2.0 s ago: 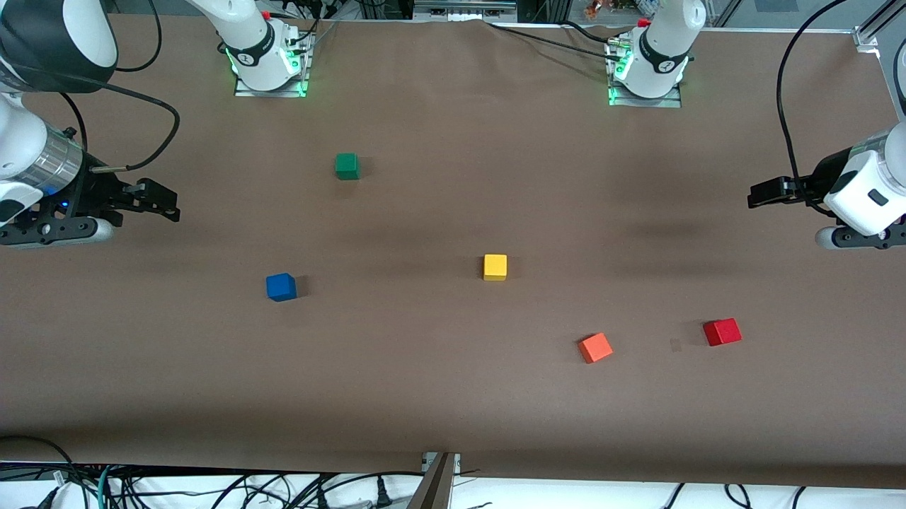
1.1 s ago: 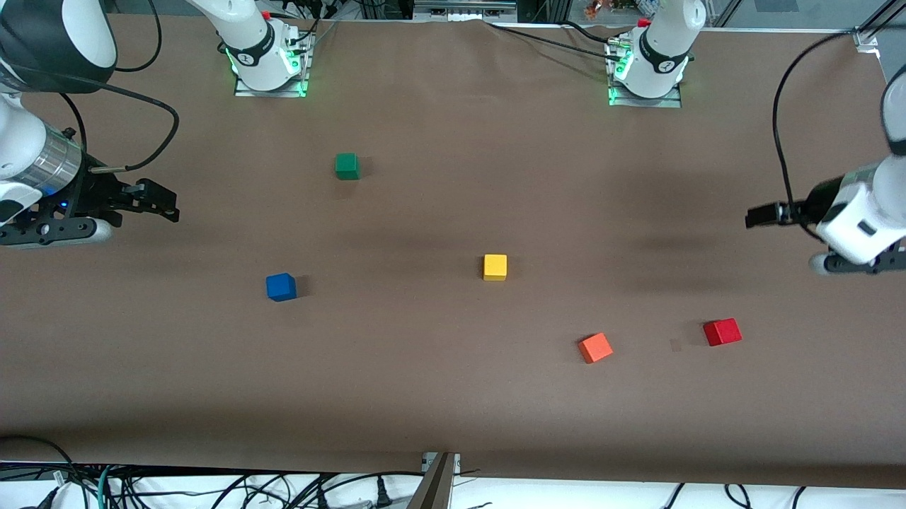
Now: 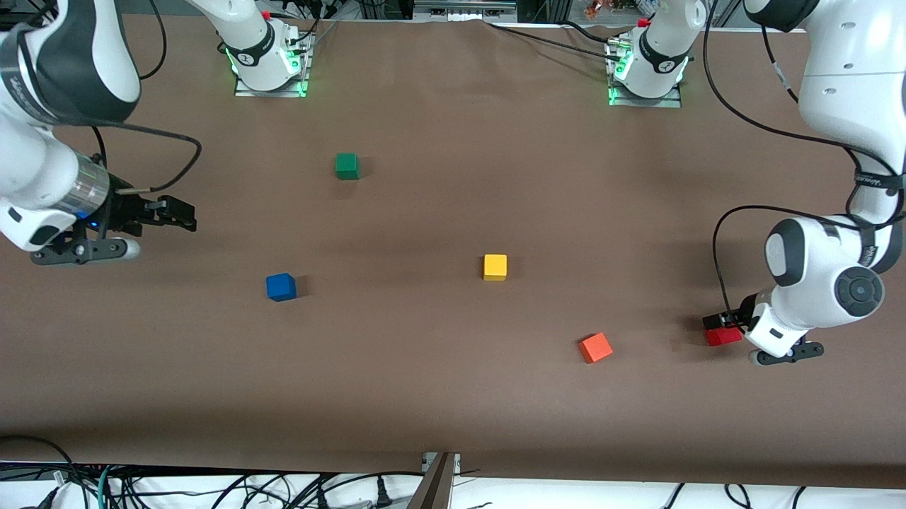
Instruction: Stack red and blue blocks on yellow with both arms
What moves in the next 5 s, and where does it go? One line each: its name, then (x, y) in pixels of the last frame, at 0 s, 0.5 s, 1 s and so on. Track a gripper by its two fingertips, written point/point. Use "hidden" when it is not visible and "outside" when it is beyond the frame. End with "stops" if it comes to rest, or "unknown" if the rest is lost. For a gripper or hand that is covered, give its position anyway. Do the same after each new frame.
red block: (722, 332) (722, 332) (714, 340) (605, 314) (507, 263) (495, 257) stops
robot's left gripper: (707, 325)/(744, 318) (708, 326)/(736, 320) (702, 334)/(724, 330) (583, 303)/(608, 303) (487, 250)/(511, 253) (480, 246)/(502, 250) (483, 246)/(506, 250) (484, 247)/(507, 251) (480, 246)/(511, 251) (522, 257)/(568, 257) (688, 284)/(741, 276)
robot's right gripper: (143, 232)/(193, 228) (211, 272)/(253, 265) (247, 304)/(284, 293) (258, 305)/(292, 294) (268, 300)/(285, 295) (236, 284)/(252, 279) (230, 279)/(251, 274) (252, 291)/(288, 278) (266, 284)/(299, 271) (270, 282)/(290, 274) (266, 277)/(289, 271)

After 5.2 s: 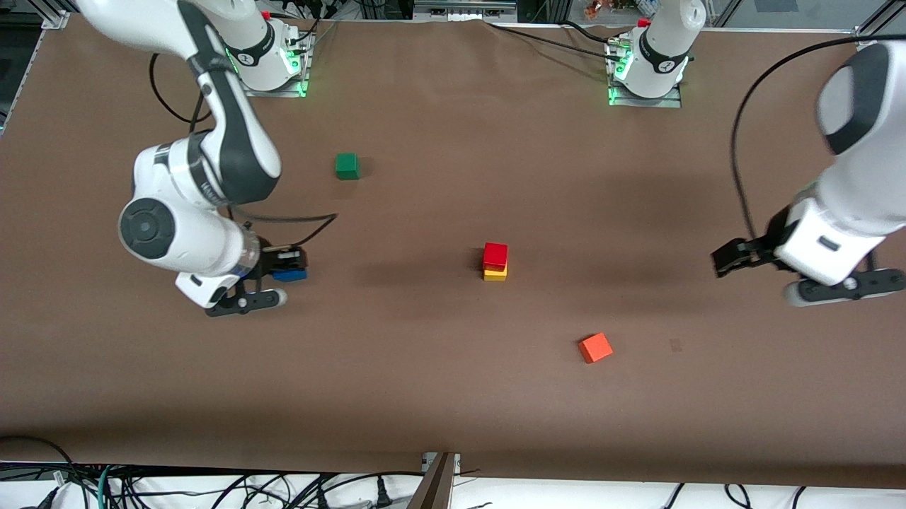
blue block: (289, 269) (398, 242) (475, 230) (491, 239) (495, 248) stops
robot's left gripper: (721, 270)/(776, 263) (750, 249)/(806, 250) (727, 224)/(782, 225) (726, 221)/(780, 222) (725, 223)/(779, 224) (730, 225)/(784, 224) (728, 225)/(781, 225) (725, 229)/(778, 229) (725, 232)/(778, 232) (722, 233)/(775, 234) (720, 236)/(773, 238)
robot's right gripper: (277, 271)/(302, 267) (402, 239)/(428, 242) (463, 233)/(488, 237) (481, 239)/(505, 242) (486, 245)/(510, 247) (486, 248)/(510, 250) (485, 250)/(509, 252) (479, 251)/(512, 254) (469, 251)/(510, 255) (389, 261)/(432, 276) (260, 240)/(307, 251)

